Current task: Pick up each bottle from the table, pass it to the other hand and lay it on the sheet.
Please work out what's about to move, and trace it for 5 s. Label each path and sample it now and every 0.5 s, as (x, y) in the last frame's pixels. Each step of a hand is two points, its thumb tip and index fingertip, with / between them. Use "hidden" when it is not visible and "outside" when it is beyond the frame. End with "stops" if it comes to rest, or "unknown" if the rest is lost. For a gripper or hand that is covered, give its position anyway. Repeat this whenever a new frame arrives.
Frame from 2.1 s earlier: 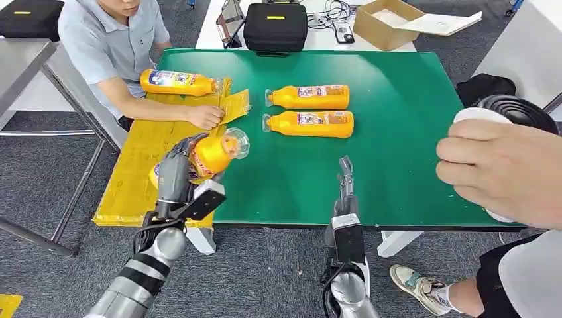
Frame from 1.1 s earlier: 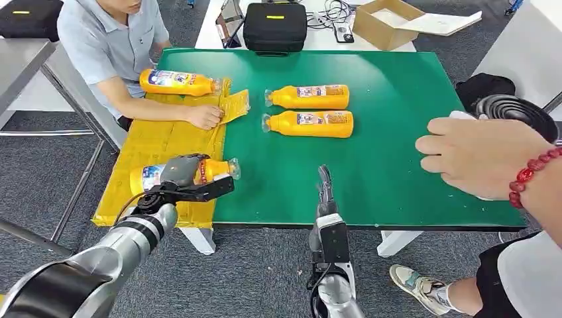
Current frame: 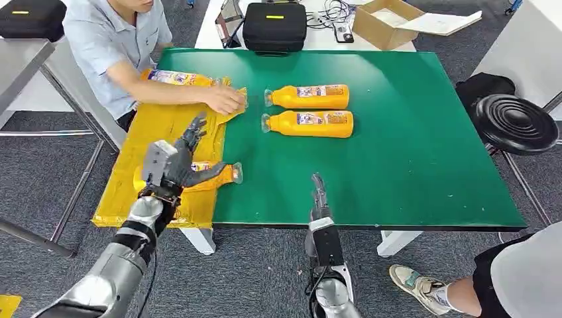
orange detergent bottle: (184, 176) (184, 176) (184, 176) (171, 121) (172, 104) stops
orange detergent bottle: (310, 124) (314, 151) (319, 177) (320, 183) (320, 179) (321, 180) (322, 178) (326, 173) (334, 168) (326, 165) (317, 166)
white and black handheld scanner: hidden hidden (541, 93) (512, 104) (475, 119) (461, 124) (454, 132) (492, 89) hidden hidden hidden
left robot hand: (224, 164)/(204, 113) (222, 169)/(190, 115) (219, 173)/(177, 117) (235, 178)/(195, 121) (249, 178)/(212, 118) (255, 177)/(220, 117) (257, 174)/(224, 116) (257, 170)/(223, 115) (240, 165)/(207, 125) (259, 201)/(249, 161) (262, 210)/(253, 168)
right robot hand: (313, 207)/(316, 174) (320, 210)/(333, 169) (327, 212)/(350, 164) (327, 206)/(348, 162) (325, 200)/(348, 160) (328, 198)/(353, 160) (332, 196)/(355, 163) (339, 193)/(358, 166) (344, 199)/(363, 171) (331, 203)/(353, 173) (321, 206)/(344, 176)
human hand on the left: (234, 90)/(245, 100) (238, 120)/(243, 137) (242, 150)/(242, 174) (209, 115)/(215, 128) (208, 95)/(214, 108) (202, 117)/(207, 125) (197, 124)/(203, 130) stops
human hand on the right: outside outside (551, 107)/(504, 94) (515, 123)/(476, 106) (475, 137)/(447, 121) (461, 142)/(439, 129) (454, 148)/(435, 138) (497, 87)/(469, 95) (550, 72)/(530, 89) (561, 88)/(554, 104) outside

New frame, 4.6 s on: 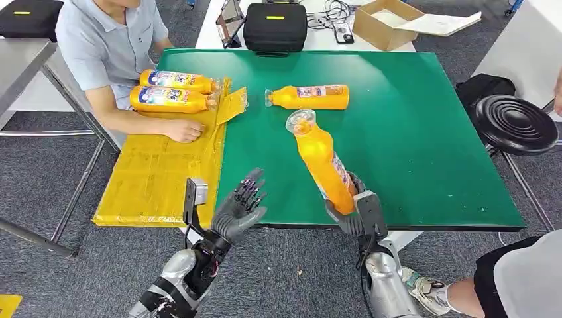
orange detergent bottle: (324, 164) (315, 167) (298, 171) (277, 177) (261, 183) (256, 187) (252, 188) (252, 184) (223, 149) (183, 114) (180, 120)
white and black handheld scanner: hidden hidden hidden hidden hidden hidden hidden hidden hidden (490, 135) (466, 134)
left robot hand: (265, 210)/(261, 170) (261, 210)/(251, 168) (264, 212)/(248, 169) (272, 214)/(250, 173) (272, 215)/(247, 175) (269, 214)/(242, 175) (271, 213)/(241, 176) (271, 208)/(242, 173) (242, 168)/(212, 140) (204, 128)/(172, 104) (193, 136)/(178, 105)
right robot hand: (328, 203)/(350, 173) (319, 207)/(342, 176) (305, 212)/(326, 177) (289, 217)/(304, 177) (273, 223)/(287, 180) (259, 229)/(278, 190) (251, 235)/(273, 187) (247, 232)/(272, 173) (272, 210)/(299, 157) (313, 192)/(332, 148) (325, 189)/(337, 148)
human hand on the left: (199, 124)/(205, 130) (199, 124)/(205, 130) (200, 124)/(205, 130) (200, 124)/(205, 130) (200, 124)/(205, 130) (199, 124)/(205, 130) (199, 124)/(205, 130) (200, 124)/(206, 130) (198, 124)/(204, 130) (187, 120)/(193, 126) (225, 85)/(236, 91)
human hand on the right: (561, 92)/(557, 107) outside outside outside outside outside outside outside outside (479, 97)/(444, 113) (453, 95)/(422, 111)

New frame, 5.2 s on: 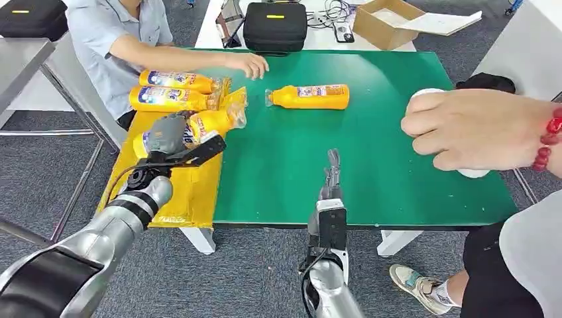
orange detergent bottle: (187, 131) (178, 150) (177, 162) (178, 167) (178, 169) (177, 171) (176, 172) (173, 174) (169, 132) (168, 118) (168, 118)
orange detergent bottle: (309, 97) (309, 97) (309, 97) (309, 97) (307, 123) (305, 154) (302, 185) stops
white and black handheld scanner: (450, 133) (444, 162) (443, 178) (450, 184) (481, 150) (519, 107) (557, 63) (517, 68) (488, 90) (466, 105) (447, 115)
left robot hand: (195, 148)/(190, 112) (193, 162)/(192, 131) (190, 174)/(184, 144) (194, 179)/(188, 148) (197, 177)/(191, 139) (199, 173)/(194, 127) (202, 169)/(197, 115) (214, 161)/(182, 109) (220, 156)/(182, 105) (230, 151)/(192, 97) (239, 147)/(206, 93)
right robot hand: (322, 190)/(334, 149) (319, 193)/(328, 152) (314, 195)/(321, 155) (311, 197)/(317, 158) (309, 198)/(316, 160) (306, 198)/(315, 161) (304, 199)/(314, 162) (317, 203)/(337, 156) (321, 201)/(344, 156) (323, 201)/(337, 165) (323, 200)/(338, 165)
human hand on the left: (255, 63)/(268, 69) (269, 89)/(284, 87) (268, 95)/(285, 92) (268, 96)/(286, 93) (266, 117)/(281, 119) (263, 143)/(274, 151) (260, 169)/(268, 183) (220, 144)/(215, 167) (195, 119)/(198, 135) (168, 141)/(166, 153) (163, 146)/(161, 157)
human hand on the right: (436, 94)/(407, 110) (426, 128)/(398, 142) (429, 148)/(400, 162) (445, 150)/(405, 168) (480, 130)/(444, 142) (520, 104)/(493, 107) (560, 77)/(541, 72) (523, 82)/(492, 67) (504, 102)/(463, 94) (479, 118)/(441, 112) (457, 129)/(423, 120)

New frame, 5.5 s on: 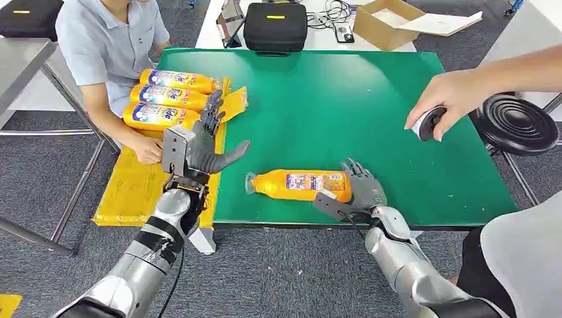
orange detergent bottle: (301, 184) (301, 184) (301, 183) (301, 183) (302, 182) (303, 181) (303, 181) (312, 173) (338, 150) (310, 169) (248, 205)
white and black handheld scanner: (429, 123) (419, 140) (409, 156) (399, 173) (397, 174) (396, 175) (415, 149) (486, 77) (542, 77) hidden (546, 100)
left robot hand: (249, 142)/(220, 90) (250, 142)/(220, 91) (251, 142)/(221, 91) (253, 142)/(222, 91) (252, 150)/(221, 99) (252, 157)/(219, 107) (250, 162)/(218, 112) (240, 162)/(205, 113) (211, 167)/(174, 121) (221, 196)/(193, 148) (246, 233)/(216, 197)
right robot hand: (323, 198)/(342, 162) (323, 196)/(342, 162) (323, 195)/(342, 161) (322, 193)/(342, 160) (322, 195)/(340, 163) (322, 196)/(338, 166) (324, 196)/(337, 168) (334, 195)/(348, 167) (348, 195)/(373, 161) (326, 215)/(350, 173) (280, 245)/(294, 194)
human hand on the left: (164, 144)/(162, 156) (165, 146)/(162, 156) (165, 148)/(161, 157) (165, 150)/(161, 158) (165, 150)/(161, 158) (165, 150)/(161, 158) (160, 150)/(157, 157) (148, 150)/(149, 158) (141, 147)/(141, 157) (125, 142)/(121, 150) (126, 142)/(122, 150)
human hand on the right: (437, 139)/(406, 128) (429, 157)/(396, 146) (421, 175)/(386, 163) (413, 193)/(376, 181) (409, 194)/(376, 182) (406, 195)/(376, 182) (426, 164)/(395, 160) (499, 75)/(462, 94) (547, 67)/(520, 88) (557, 71)/(537, 86) (552, 78)/(519, 97)

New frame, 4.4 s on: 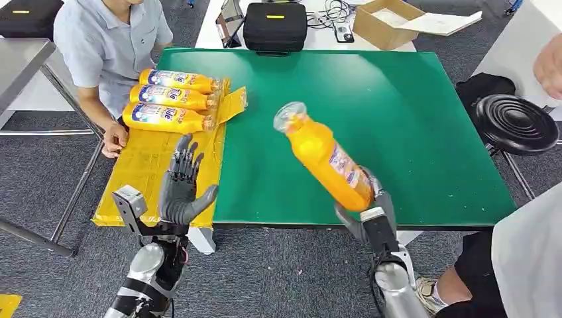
orange detergent bottle: (326, 160) (249, 206) (245, 205) (252, 191) (282, 175) (275, 188) (256, 193) (234, 205) (224, 209) (215, 206) (205, 196)
white and black handheld scanner: hidden (549, 104) (537, 86) (534, 86) (529, 93) (557, 130) hidden hidden hidden hidden hidden
left robot hand: (215, 186)/(188, 135) (245, 233)/(215, 197) (249, 233)/(220, 200) (243, 231)/(230, 198) (246, 242)/(239, 178) (248, 247)/(239, 184) (251, 240)/(232, 192) (258, 239)/(245, 176) (252, 235)/(245, 180) (243, 227)/(237, 183) (235, 216)/(223, 176)
right robot hand: (337, 207)/(364, 168) (281, 245)/(294, 194) (277, 245)/(292, 192) (282, 233)/(299, 182) (302, 221)/(326, 177) (298, 234)/(315, 190) (282, 234)/(298, 190) (267, 242)/(278, 195) (257, 246)/(267, 198) (258, 246)/(268, 199) (276, 244)/(285, 199)
human hand on the right: (559, 69)/(540, 83) (551, 79)/(522, 98) (555, 74)/(504, 91) (533, 80)/(499, 98) (515, 90)/(499, 109) (546, 119)/(522, 141) (556, 141)/(544, 153) (561, 155)/(556, 166) (561, 162)/(555, 174) (557, 154)/(544, 162) (550, 126)/(524, 125)

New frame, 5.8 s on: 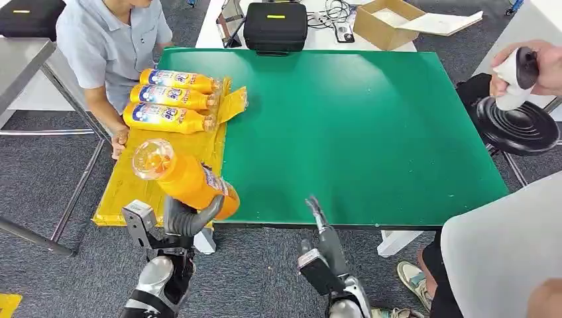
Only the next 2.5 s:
white and black handheld scanner: (516, 77) (465, 96) (413, 116) (376, 130) (397, 134) (465, 118)
left robot hand: (221, 197)/(200, 164) (212, 195)/(197, 163) (202, 194)/(194, 161) (193, 191)/(191, 158) (186, 188)/(181, 156) (195, 183)/(186, 146)
right robot hand: (305, 242)/(311, 199) (321, 238)/(328, 198) (337, 235)/(345, 197) (350, 232)/(357, 197) (343, 232)/(351, 197) (341, 230)/(348, 195)
human hand on the right: (537, 81)/(493, 65) (473, 89)/(436, 83) (409, 97)/(380, 100) (362, 101)/(338, 112) (386, 105)/(358, 119) (476, 83)/(422, 109)

